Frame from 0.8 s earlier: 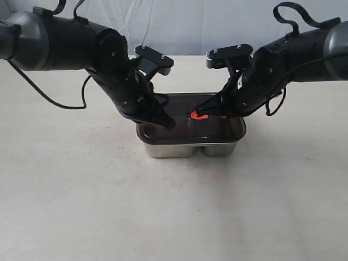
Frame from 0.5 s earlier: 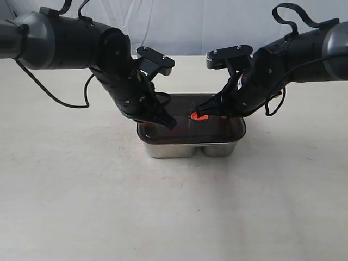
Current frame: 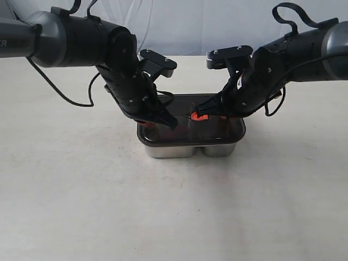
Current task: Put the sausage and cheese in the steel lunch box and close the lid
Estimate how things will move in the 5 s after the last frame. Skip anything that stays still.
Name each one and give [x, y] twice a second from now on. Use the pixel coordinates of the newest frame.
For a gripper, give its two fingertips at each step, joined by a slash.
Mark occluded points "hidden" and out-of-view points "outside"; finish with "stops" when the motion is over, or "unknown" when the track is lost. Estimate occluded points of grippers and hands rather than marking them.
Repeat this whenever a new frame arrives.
robot's left gripper: [151, 131]/[151, 132] [145, 46]/[145, 46] [73, 114]/[73, 114] [66, 121]/[67, 121] [64, 119]/[64, 119] [63, 118]/[63, 118] [62, 118]/[63, 118] [62, 118]/[62, 118] [62, 117]/[62, 118] [58, 130]/[58, 130] outside
robot's right gripper: [225, 118]/[225, 118] [259, 79]/[259, 79] [293, 132]/[293, 132] outside outside outside outside outside outside stops

